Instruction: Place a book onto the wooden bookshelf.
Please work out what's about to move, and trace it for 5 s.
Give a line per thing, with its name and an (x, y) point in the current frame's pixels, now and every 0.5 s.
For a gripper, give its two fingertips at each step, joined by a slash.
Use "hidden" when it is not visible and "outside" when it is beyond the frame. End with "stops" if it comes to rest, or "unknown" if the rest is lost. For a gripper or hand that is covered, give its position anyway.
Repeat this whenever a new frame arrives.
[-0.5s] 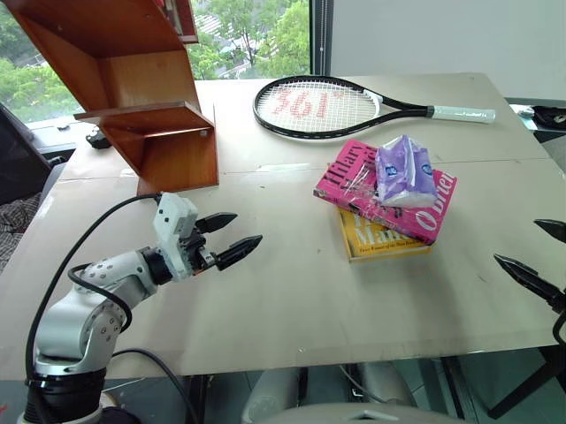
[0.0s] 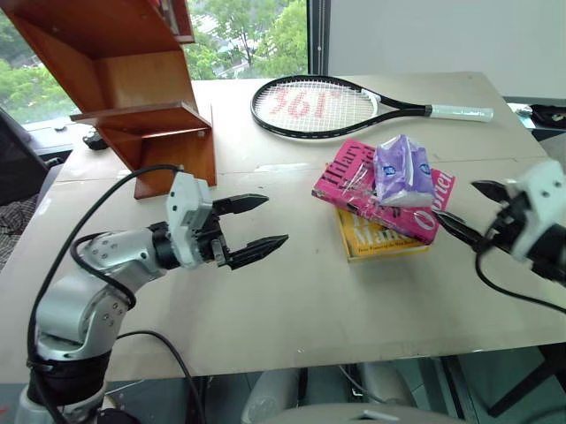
purple tissue pack: (404, 172) (443, 191) (481, 210) (506, 228) (507, 229) (508, 231) (508, 231) (508, 231) (516, 233) stops
pink book: (385, 190) (385, 190) (385, 190) (385, 190) (385, 190) (372, 188) (351, 186) (345, 186) (354, 187) (343, 169) (313, 85)
left gripper: (269, 199)/(288, 236) (287, 208)/(303, 251) (305, 216)/(317, 266) (312, 221)/(322, 273) (293, 222)/(306, 268) (278, 222)/(295, 266) (276, 227)/(296, 257) (284, 228)/(306, 228) (332, 198)/(339, 187) (325, 185)/(328, 178) (292, 109)/(294, 101)
right gripper: (471, 183)/(432, 210) (483, 196)/(456, 218) (496, 210)/(481, 225) (503, 214)/(486, 235) (463, 195)/(442, 212) (437, 192)/(430, 204) (431, 192)/(418, 213) (467, 203)/(439, 245) (461, 208)/(427, 254) (460, 205)/(422, 250) (444, 187)/(410, 233)

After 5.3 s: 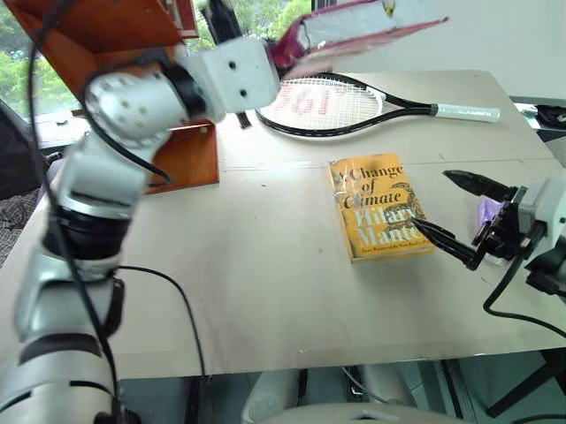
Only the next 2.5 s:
pink book: (352, 35) (152, 53) (136, 80) (128, 90) (127, 90) (141, 88)
left gripper: (299, 46)/(298, 31) (137, 64)/(133, 42) (144, 89)/(142, 68) (141, 112)/(126, 62) (240, 154)/(250, 168) (282, 173)/(303, 198)
right gripper: (442, 172)/(410, 219) (448, 117)/(409, 168) (438, 119)/(404, 174) (453, 118)/(419, 175) (464, 100)/(429, 158) (460, 117)/(424, 167)

